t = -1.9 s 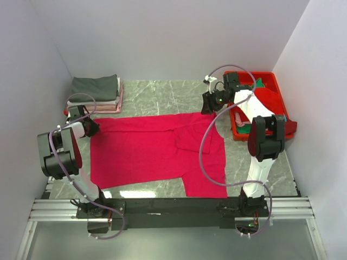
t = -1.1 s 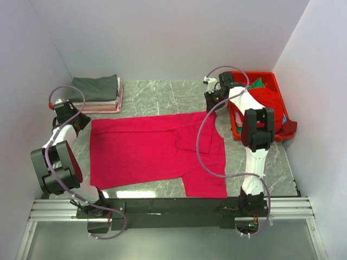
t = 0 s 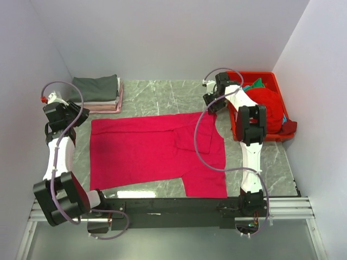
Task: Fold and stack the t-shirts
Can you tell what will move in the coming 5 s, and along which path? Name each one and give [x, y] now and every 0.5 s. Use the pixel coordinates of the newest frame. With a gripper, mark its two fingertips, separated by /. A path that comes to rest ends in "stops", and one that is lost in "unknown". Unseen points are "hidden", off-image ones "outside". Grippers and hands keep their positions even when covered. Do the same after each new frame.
crimson t-shirt: [160, 151] [162, 148] [168, 142] stops
robot's left gripper: [85, 113]/[88, 110] [87, 116]/[90, 114] [86, 120]/[93, 113] [108, 133]/[114, 125] [125, 172]/[131, 163] [118, 181]/[122, 173] [116, 185]/[120, 178] [118, 184]/[121, 180] [117, 179]/[118, 177] [115, 182]/[119, 176] [115, 185]/[119, 179]
robot's right gripper: [209, 114]/[214, 112] [213, 109]/[213, 109] [213, 97]/[214, 97] [197, 103]/[202, 95] [198, 148]/[199, 137] [205, 142]/[209, 133] [206, 143]/[209, 133] stops

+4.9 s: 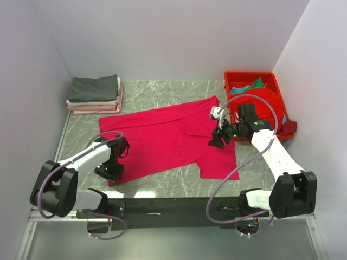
crimson t-shirt: [169, 140] [169, 140] [170, 139] [170, 139] [170, 139] [170, 138] [168, 137] [166, 135] [165, 133] stops
robot's left gripper: [115, 185]/[119, 179] [118, 180]/[118, 180] [115, 167]/[115, 167] [115, 165]/[115, 165] [117, 163]/[117, 163] [118, 163]/[118, 163] [118, 162]/[118, 162] [115, 160]/[115, 160] [111, 160]/[111, 160] [110, 155]/[110, 155] [109, 150]/[109, 150]
robot's right gripper: [208, 144]/[211, 134] [208, 144]/[212, 135] [211, 146]/[213, 137] [230, 176]/[227, 166] [234, 183]/[230, 174] [233, 176]/[232, 174] [226, 155]/[226, 155] [218, 135]/[218, 135] [215, 125]/[215, 125] [213, 116]/[213, 116] [211, 112]/[211, 112]

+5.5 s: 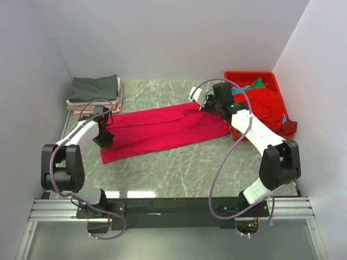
robot's left gripper: [109, 147]/[109, 147] [109, 145]/[109, 145] [108, 143]/[108, 143] [108, 142]/[108, 142] [100, 136]/[109, 129] [88, 125]/[104, 116] [85, 130]/[102, 122] [87, 134]/[104, 126] [98, 143]/[112, 133] [66, 133]/[82, 119] [65, 138]/[80, 123]
robot's right gripper: [210, 106]/[210, 106] [210, 106]/[210, 106] [210, 105]/[210, 105] [210, 104]/[210, 104] [208, 103]/[208, 103] [207, 103]/[207, 103] [205, 103]/[205, 103] [203, 101]/[209, 94] [199, 139]/[202, 130] [132, 162]/[130, 151] [121, 162]/[120, 153]

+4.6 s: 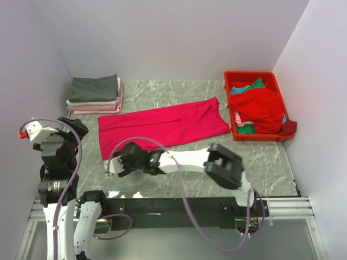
crimson t-shirt: [164, 129] [164, 129] [164, 129] [163, 131] [156, 145] [155, 149] [155, 149] [155, 149] [153, 147] [145, 138] [138, 135]
robot's left gripper: [63, 134]/[78, 119] [65, 137]/[81, 123] [67, 137]/[83, 123] [71, 131]/[88, 119] [84, 121]/[102, 114] [106, 112]/[120, 108] [156, 103]/[166, 105] [169, 115]/[175, 117] [176, 117]/[176, 117] [153, 101]/[153, 101] [144, 101]/[151, 97]
robot's right gripper: [126, 162]/[124, 151] [121, 161]/[119, 153] [120, 155]/[120, 155] [123, 162]/[123, 162] [124, 187]/[124, 187] [140, 174]/[137, 159] [203, 133]/[209, 120] [208, 132]/[214, 120] [207, 132]/[214, 121] [208, 133]/[214, 123] [200, 123]/[209, 121]

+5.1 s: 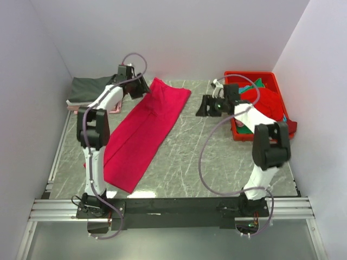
crimson t-shirt: [138, 135] [138, 135] [141, 134] [150, 130] [158, 127] [159, 129] [162, 133] [165, 137] [167, 142] [167, 146] [167, 146]
robot's left gripper: [143, 95]/[151, 91] [96, 85]/[111, 80] [91, 119]/[107, 115] [95, 125]/[110, 120] [105, 142]/[119, 135] [112, 141]/[121, 140] [120, 147]/[120, 147] [136, 160]/[136, 160] [149, 179]/[149, 179] [136, 157]/[145, 155] [130, 104]/[140, 102]
robot's right gripper: [196, 115]/[205, 115] [178, 105]/[185, 109] [180, 105]/[180, 105] [195, 97]/[195, 97] [197, 111]/[202, 112] [186, 133]/[190, 121] [186, 142]/[185, 129] [191, 182]/[183, 168] [197, 177]/[189, 163] [198, 186]/[189, 172] [191, 127]/[195, 120]

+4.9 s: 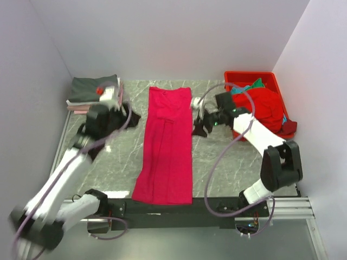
crimson t-shirt: [167, 146] [167, 146] [167, 146] [164, 141] [162, 138] [162, 138] [164, 136] [167, 133] [167, 133] [167, 133] [170, 135]
robot's left gripper: [128, 117]/[140, 116] [142, 111]/[148, 108] [151, 103]/[153, 101] [152, 98]/[152, 98] [143, 95]/[148, 91] [127, 79]/[134, 75] [117, 98]/[126, 96] [125, 134]/[134, 131] [133, 173]/[143, 169] [138, 180]/[140, 179] [151, 189]/[151, 189]
robot's right gripper: [191, 135]/[193, 126] [191, 125]/[195, 120] [192, 124]/[196, 120] [192, 124]/[196, 120] [186, 108]/[192, 109] [182, 106]/[186, 108] [185, 104]/[185, 104] [191, 106]/[197, 107] [193, 134]/[197, 128] [196, 138]/[199, 131] [198, 143]/[201, 135]

